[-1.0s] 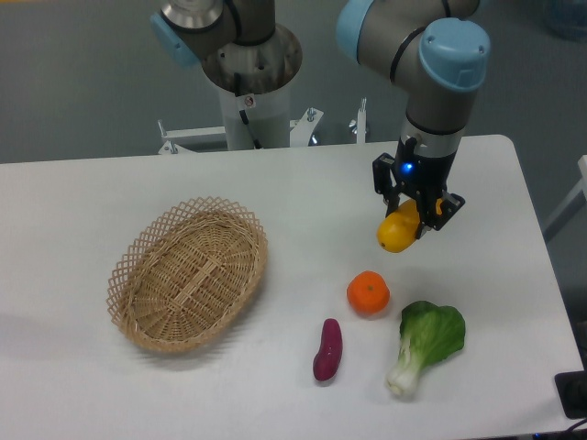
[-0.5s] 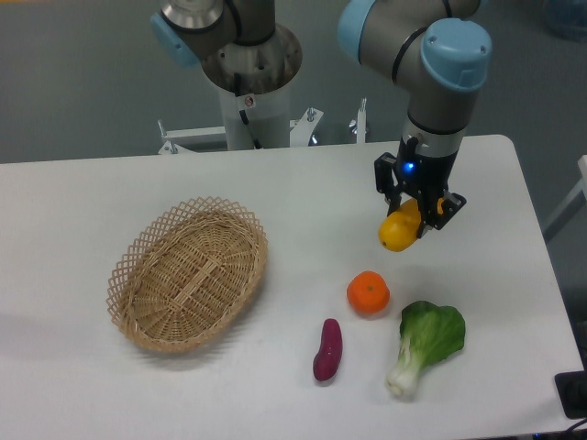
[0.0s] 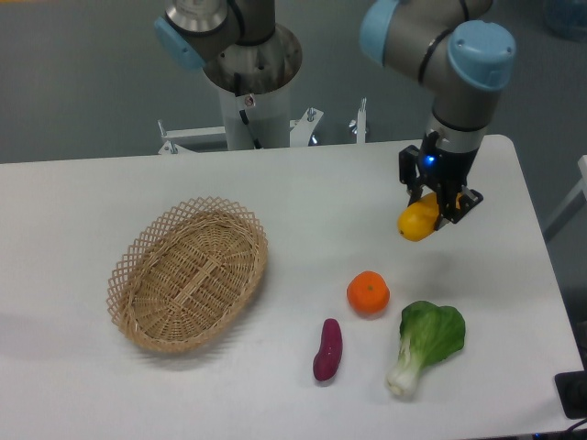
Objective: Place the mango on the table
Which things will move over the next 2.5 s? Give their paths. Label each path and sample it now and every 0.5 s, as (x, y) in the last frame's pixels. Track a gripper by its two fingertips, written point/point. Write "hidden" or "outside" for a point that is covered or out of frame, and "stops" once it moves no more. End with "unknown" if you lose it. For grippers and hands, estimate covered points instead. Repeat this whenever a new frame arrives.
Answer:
yellow mango: (422, 216) (428, 228) (415, 237) (400, 245) (405, 254) (403, 253)
gripper: (435, 223)/(415, 208) (444, 236)/(427, 221) (428, 245)/(411, 229) (413, 251)/(397, 235) (429, 256)/(396, 224) (464, 249)/(426, 218)

